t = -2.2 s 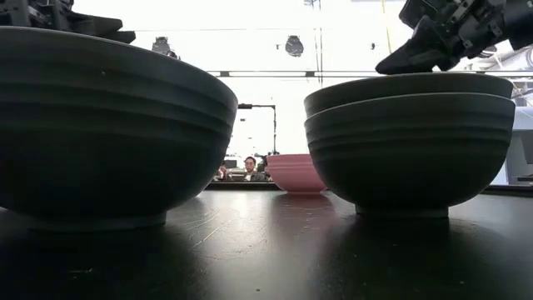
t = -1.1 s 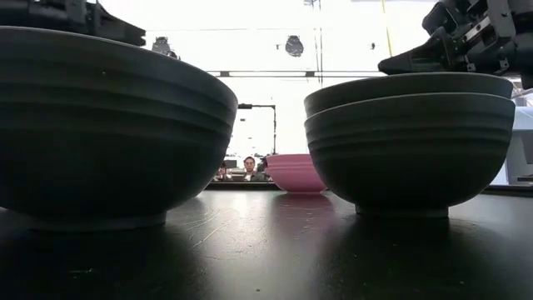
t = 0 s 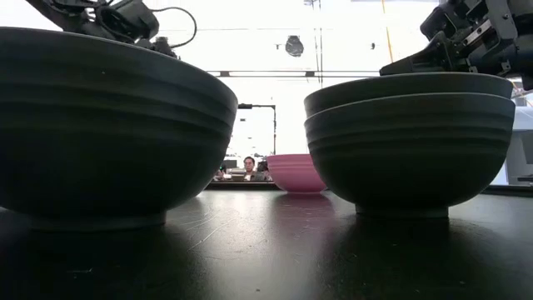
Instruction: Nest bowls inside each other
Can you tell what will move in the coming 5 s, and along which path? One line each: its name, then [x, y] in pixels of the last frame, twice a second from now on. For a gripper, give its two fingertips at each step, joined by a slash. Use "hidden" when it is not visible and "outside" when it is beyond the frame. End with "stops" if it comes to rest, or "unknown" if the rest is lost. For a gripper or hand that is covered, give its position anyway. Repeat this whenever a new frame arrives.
white bowl: hidden hidden hidden hidden hidden [197, 135] [227, 72] [254, 53] [283, 49] [318, 37] [342, 30]
left gripper: [173, 110]/[152, 113] [179, 134]/[156, 136] [183, 152]/[162, 152] [179, 164]/[168, 162] [183, 150]/[177, 149] [193, 120]/[187, 122] [226, 46]/[219, 49] [254, 28]/[246, 30] [284, 17]/[275, 20] [316, 3]/[307, 8] [345, 0]/[334, 5]
right gripper: [379, 71]/[382, 74] [380, 70]/[383, 74] [383, 70]/[386, 74] [386, 70]/[389, 73] [387, 71]/[391, 74] [387, 73]/[391, 77] [385, 73]/[389, 76] [398, 57]/[401, 60] [405, 51]/[407, 55] [406, 62]/[409, 66] [406, 69]/[409, 73]

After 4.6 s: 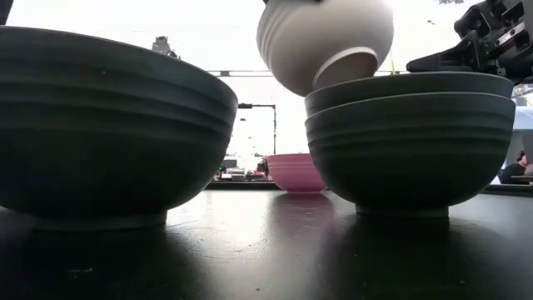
white bowl: [325, 34] [347, 29] [358, 43] [362, 71] [363, 95] [353, 106] [343, 116] [337, 119] [339, 111] [339, 102] [335, 91]
dark green bowl: [409, 135] [409, 135] [399, 134] [383, 132] [368, 132] [356, 138] [344, 145] [338, 147] stops
dark green bowl: [410, 155] [410, 155] [400, 156] [385, 157] [370, 158] [358, 160] [345, 163] [339, 163] stops
left gripper: [322, 0]/[313, 5] [350, 0]/[339, 5] [364, 22]/[353, 25] [368, 59]/[359, 59] [369, 90]/[361, 89] [358, 100]/[351, 98] [346, 111]/[340, 108] [340, 113]/[335, 110] [342, 104]/[336, 102] [343, 94]/[337, 92] [342, 83]/[336, 81]
right gripper: [406, 65]/[409, 68] [406, 70]/[409, 74] [406, 75]/[409, 79] [407, 80]/[410, 84] [407, 84]/[411, 88] [408, 84]/[411, 88] [408, 84]/[411, 88] [408, 84]/[411, 87] [408, 84]/[411, 87] stops

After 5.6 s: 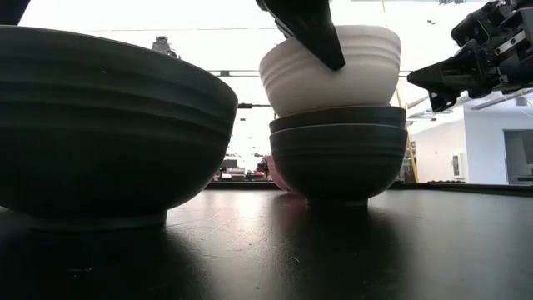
white bowl: [331, 77] [336, 92] [336, 96] [329, 122] [331, 122] [332, 122] [333, 127] [333, 127] [333, 129] [335, 132] [336, 134]
left gripper: [341, 68]/[335, 67] [346, 86]/[339, 84] [344, 91]/[338, 89] [337, 118]/[332, 115] [338, 118]/[333, 116] [346, 117]/[334, 108] [347, 102]/[336, 100] [348, 80]/[338, 86] [345, 85]/[337, 86] [344, 89]/[338, 89] [340, 74]/[335, 74]

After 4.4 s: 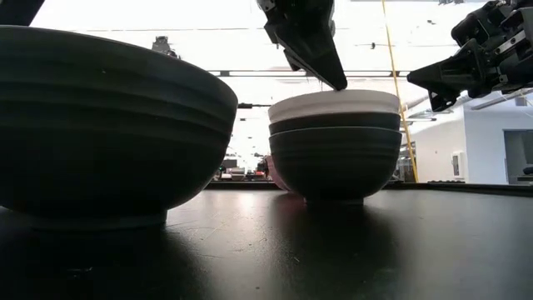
left gripper: [344, 89]/[337, 89] [346, 88]/[340, 88] [318, 20]/[313, 18] outside [203, 17]/[197, 17] [146, 41]/[139, 43] [106, 57]/[98, 61] [98, 60]/[90, 63] [94, 59]/[86, 62] [91, 65]/[82, 68] [87, 70]/[78, 73]
right gripper: [406, 77]/[409, 80] [406, 77]/[409, 80] [406, 77]/[409, 80] [406, 71]/[409, 75] [406, 63]/[408, 67] [405, 62]/[407, 66] [400, 64]/[402, 68] [381, 71]/[384, 75] [357, 77]/[360, 81] [344, 102]/[350, 104] [331, 127]/[340, 127]

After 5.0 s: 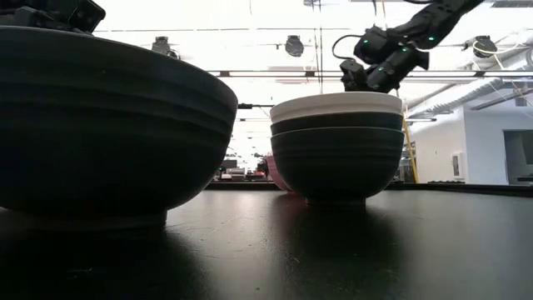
pink bowl: [302, 173] [302, 173] [302, 173] [305, 170] [308, 167] [307, 157] [297, 118] [297, 74] [297, 30] [311, 32] [330, 79]
right gripper: [331, 127]/[340, 127] [322, 148]/[334, 148] [317, 163]/[331, 162] [318, 162]/[329, 161] [320, 161]/[327, 160] [317, 152]/[322, 152] [304, 111]/[309, 112] [304, 65]/[308, 67] [303, 18]/[306, 22] [315, 22]/[318, 26] [326, 80]/[330, 83]

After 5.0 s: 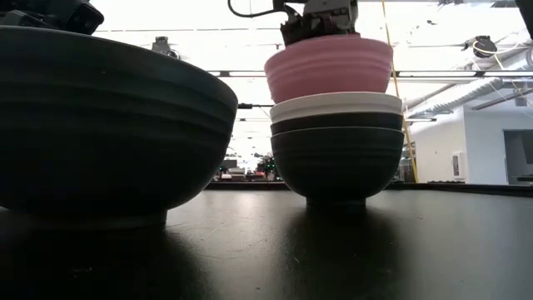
white bowl: [336, 134] [335, 134] [331, 128] [322, 121] [313, 121] [310, 123] [311, 125] [312, 125] [311, 126] [318, 125] [321, 127]
pink bowl: [330, 79] [329, 96] [329, 109] [322, 111] [313, 109] [311, 103] [312, 95] [312, 93] [311, 96] [318, 103] [320, 105]
dark green bowl: [336, 152] [335, 152] [331, 147] [322, 141] [313, 141] [310, 144] [311, 145] [312, 145] [312, 147] [318, 145] [321, 148]
dark green bowl: [337, 165] [335, 165] [332, 162] [322, 158] [314, 159] [311, 163] [312, 164] [313, 164] [312, 165] [318, 163] [321, 165]
right gripper: [326, 80]/[330, 83] [326, 95]/[330, 98] [327, 105]/[330, 108] [321, 105]/[325, 108] [315, 102]/[318, 105] [313, 95]/[317, 98] [314, 89]/[317, 92] [314, 89]/[317, 92] [313, 92]/[316, 95] [318, 98]/[321, 102] [319, 100]/[322, 103]

